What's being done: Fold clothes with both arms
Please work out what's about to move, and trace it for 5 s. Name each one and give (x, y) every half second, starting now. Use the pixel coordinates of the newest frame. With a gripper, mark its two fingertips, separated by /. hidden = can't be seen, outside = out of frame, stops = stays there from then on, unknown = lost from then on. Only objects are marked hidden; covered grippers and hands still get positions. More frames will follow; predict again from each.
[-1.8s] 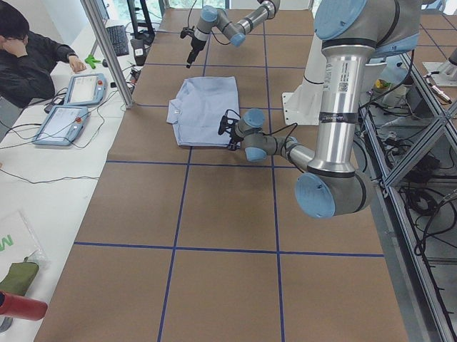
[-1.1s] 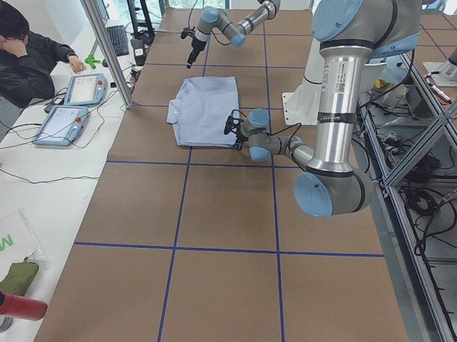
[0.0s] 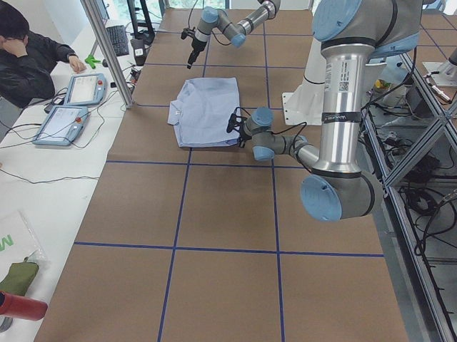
light blue shirt: (206, 113) (202, 117) (197, 122) (190, 124) (188, 125) stops
robot's left gripper: (238, 140)/(238, 140) (220, 146)/(220, 146) (175, 151)/(175, 151) (145, 143)/(145, 143) (139, 140)/(141, 138) (143, 143)/(153, 131) (147, 145)/(158, 132) (148, 146)/(159, 134) stops
robot's right gripper: (189, 69)/(193, 62) (189, 69)/(194, 63) (189, 70)/(194, 63) (191, 71)/(195, 64) (191, 72)/(196, 66) (198, 82)/(206, 78) (211, 94)/(220, 89) (218, 98)/(226, 93) stops

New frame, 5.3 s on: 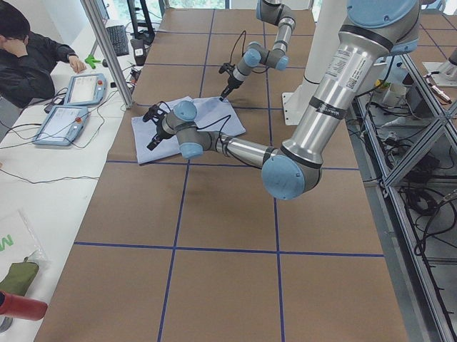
robot's left gripper: (149, 148)/(160, 135) (151, 147)/(162, 134) (159, 141)/(170, 128) (205, 129)/(211, 113) (231, 130)/(231, 114) (235, 131)/(234, 124) (239, 133)/(238, 125) (240, 131)/(239, 123) (241, 133)/(240, 125) stops
robot's right gripper: (221, 101)/(223, 98) (221, 100)/(222, 100) (222, 95)/(222, 94) (223, 90)/(223, 90) stops

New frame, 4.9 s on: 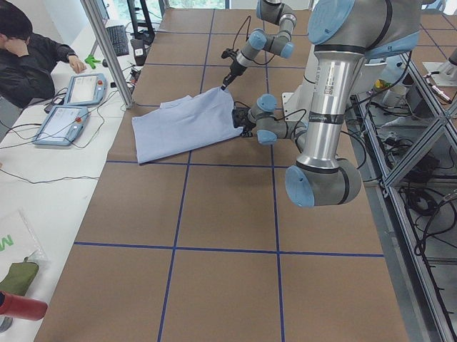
light blue shirt: (188, 125) (188, 125) (188, 125) (188, 125) (195, 120) (206, 115) (224, 109) (229, 109) (226, 111) (222, 111) (219, 111)
robot's left gripper: (241, 135)/(240, 127) (241, 135)/(240, 126) (241, 133)/(240, 128) (241, 131)/(241, 129) (243, 119)/(243, 119) (253, 98)/(253, 98) (263, 83)/(263, 83) (250, 89)/(250, 89) (229, 97)/(229, 97) (211, 109)/(211, 109) (201, 122)/(201, 121)
robot's right gripper: (222, 90)/(222, 89) (222, 90)/(222, 89) (222, 90)/(222, 90) (222, 89)/(222, 89) (223, 86)/(223, 86) (239, 71)/(239, 71) (259, 55)/(259, 55) (247, 63)/(247, 63) (225, 74)/(225, 73) (207, 85)/(207, 85) (199, 94)/(199, 94)

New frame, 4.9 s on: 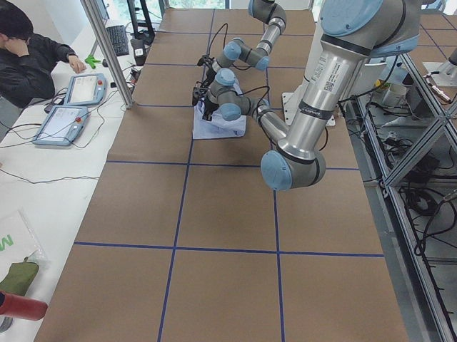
robot's left gripper: (204, 119)/(204, 119) (195, 125)/(195, 125) (188, 126)/(190, 121) (176, 134)/(184, 121) (174, 135)/(183, 122) (174, 135)/(183, 122) (174, 134)/(183, 121) (175, 136)/(185, 123) (162, 156)/(178, 145) (165, 198)/(183, 183) (175, 219)/(191, 200)
robot's right gripper: (200, 93)/(200, 93) (198, 94)/(198, 94) (191, 92)/(194, 89) (199, 100)/(205, 93) (214, 110)/(216, 100) (211, 108)/(211, 96) (197, 99)/(199, 88) (186, 71)/(189, 63) (204, 33)/(202, 26) (227, 6)/outside (238, 6)/outside

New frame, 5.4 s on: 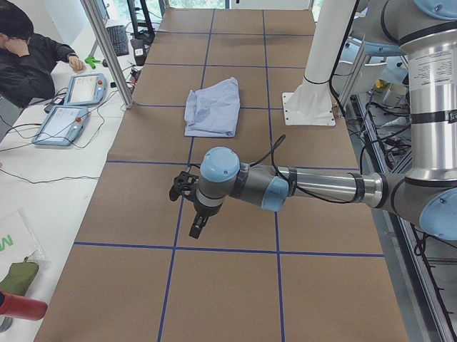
robot's left gripper: (196, 234)/(207, 210) (210, 241)/(219, 216) (215, 247)/(222, 222) (220, 251)/(225, 225) (221, 256)/(226, 229) (220, 255)/(225, 229) (220, 254)/(225, 228) (219, 253)/(225, 227) (220, 254)/(225, 228) stops

